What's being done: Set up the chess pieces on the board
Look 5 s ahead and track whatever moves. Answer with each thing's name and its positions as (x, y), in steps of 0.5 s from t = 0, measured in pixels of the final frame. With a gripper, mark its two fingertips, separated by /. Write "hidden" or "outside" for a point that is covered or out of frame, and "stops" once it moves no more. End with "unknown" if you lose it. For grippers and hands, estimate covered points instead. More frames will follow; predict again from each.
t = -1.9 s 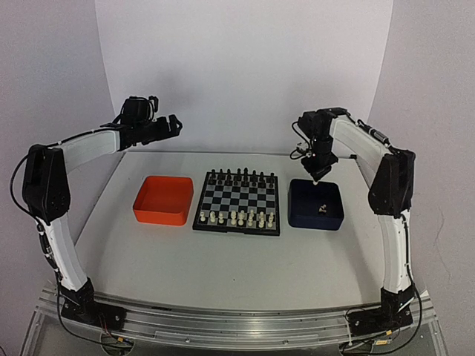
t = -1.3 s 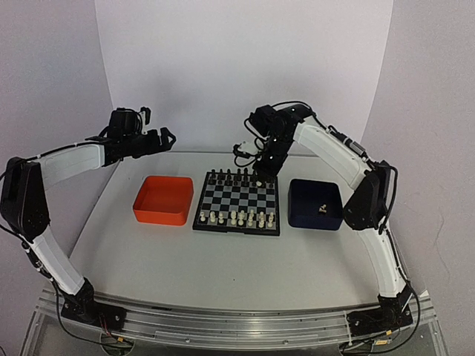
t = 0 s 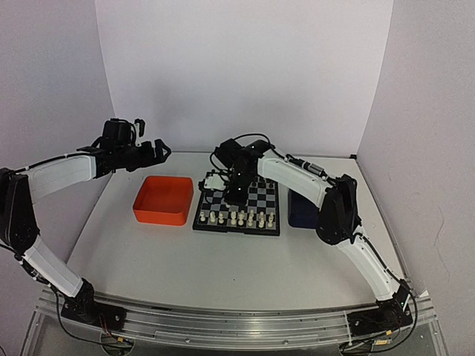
robot's right gripper: (230, 203)/(230, 202) (225, 204)/(225, 203) (226, 208)/(226, 207) (226, 210)/(226, 209) (225, 210)/(225, 209) (225, 211)/(225, 209) (226, 213)/(226, 211) (227, 213)/(227, 212) (227, 211)/(227, 210) stops

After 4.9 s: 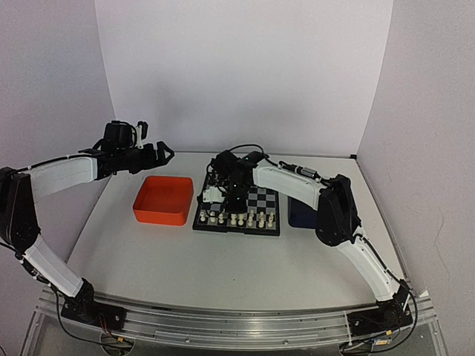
white pawn: hidden hidden hidden (230, 210) (230, 210) (230, 210) (229, 209) (228, 199) (236, 165) (235, 146) (228, 133)
robot's left gripper: (151, 161)/(173, 154) (151, 162)/(173, 155) (152, 162)/(173, 155) (153, 160)/(174, 153) (153, 161)/(174, 154) (153, 160)/(174, 152) (153, 160)/(174, 153) (155, 159)/(175, 152) (183, 157)/(191, 155) (215, 155)/(223, 153) (224, 142)/(230, 140)
robot's right gripper: (229, 210)/(229, 209) (230, 211)/(229, 208) (229, 210)/(229, 208) (224, 199)/(226, 188) (236, 194)/(245, 187) (228, 205)/(237, 200) (227, 211)/(233, 207) (226, 198)/(227, 196) (233, 157)/(234, 157) (236, 141)/(237, 143) (232, 127)/(232, 129)

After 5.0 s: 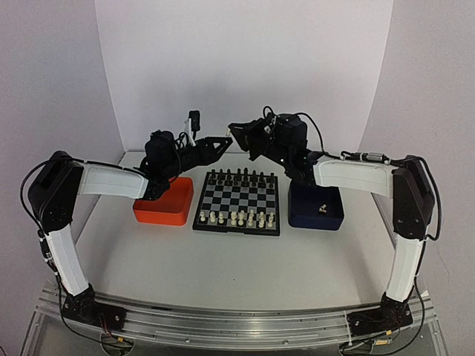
white pawn: (228, 133) (229, 132) (228, 133) (223, 131) (221, 150) (219, 185) (220, 202) (223, 208) (224, 208) (224, 210) (224, 214)
robot's left gripper: (224, 142)/(230, 140) (224, 133)/(226, 133) (227, 137)/(228, 136) (224, 139)/(225, 139) (219, 147)/(221, 147) (213, 192)/(215, 192) (218, 206)/(220, 206) (219, 208)/(221, 208) (219, 209)/(222, 209) stops
robot's right gripper: (232, 127)/(232, 129) (231, 127)/(231, 130) (230, 130)/(230, 132) (231, 131)/(236, 149) (287, 151)/(306, 166) (308, 163)/(334, 167) (311, 166)/(338, 167) (311, 167)/(338, 167) (311, 169)/(338, 170) stops

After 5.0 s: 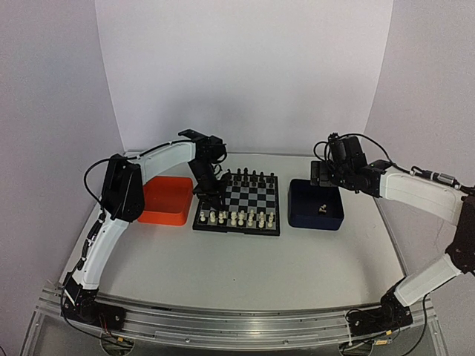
white pawn: (323, 209) (323, 209) (323, 209) (323, 209) (323, 209) hidden hidden (273, 176) (253, 165) (247, 164) (246, 163)
robot's left gripper: (220, 210)/(224, 210) (220, 182)/(241, 182) (178, 119)/(204, 114) (174, 139)/(199, 135) (173, 138)/(198, 134) (171, 141)/(196, 136) (168, 145)/(193, 140) (202, 141)/(217, 134) (244, 162)/(252, 158) stops
robot's right gripper: (312, 171)/(339, 172) (309, 169)/(337, 170) (316, 175)/(338, 181) (316, 196)/(331, 203) (317, 203)/(328, 208) (320, 207)/(324, 209) (320, 194)/(323, 195) (279, 178)/(281, 178) (252, 167)/(253, 166) (246, 167)/(248, 166) (244, 168)/(247, 167)

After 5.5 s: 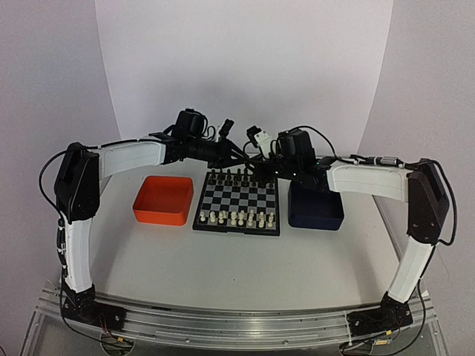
white pawn: (247, 161) (246, 162) (212, 184) (213, 200) (214, 209) (214, 211) stops
robot's left gripper: (245, 161)/(248, 159) (241, 160)/(242, 160) (210, 181)/(212, 181) (212, 198)/(214, 198) (214, 206)/(215, 206) (213, 208)/(216, 208) (211, 207)/(218, 209) (208, 204)/(222, 207) (182, 126)/(208, 125) (167, 128)/(191, 123) (161, 127)/(185, 120)
robot's right gripper: (247, 164)/(249, 163) (238, 174)/(256, 162) (266, 181)/(292, 173) (297, 177)/(324, 178) (302, 178)/(329, 180) (305, 180)/(332, 182) (307, 180)/(335, 182) (309, 179)/(337, 182) (312, 184)/(338, 189) (308, 198)/(332, 198) (308, 213)/(328, 209)

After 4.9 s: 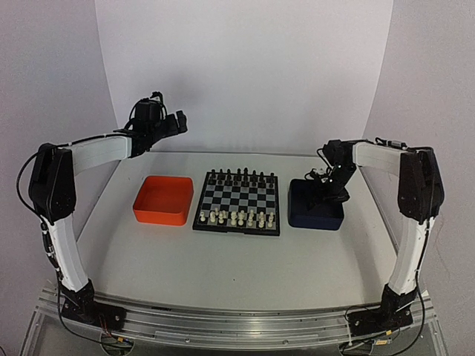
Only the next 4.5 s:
robot's left gripper: (160, 126)/(185, 119) (163, 126)/(188, 120) (162, 128)/(186, 122) (160, 128)/(184, 121) (157, 130)/(182, 123) (156, 129)/(180, 122) (155, 129)/(180, 122) (154, 129)/(179, 123) stops
robot's right gripper: (308, 209)/(329, 205) (309, 214)/(328, 209) (312, 218)/(330, 213) (318, 222)/(331, 218) (324, 217)/(324, 217) (307, 208)/(321, 205) (297, 219)/(312, 213) (309, 218)/(314, 216) (305, 195)/(319, 189) (320, 187)/(329, 175)

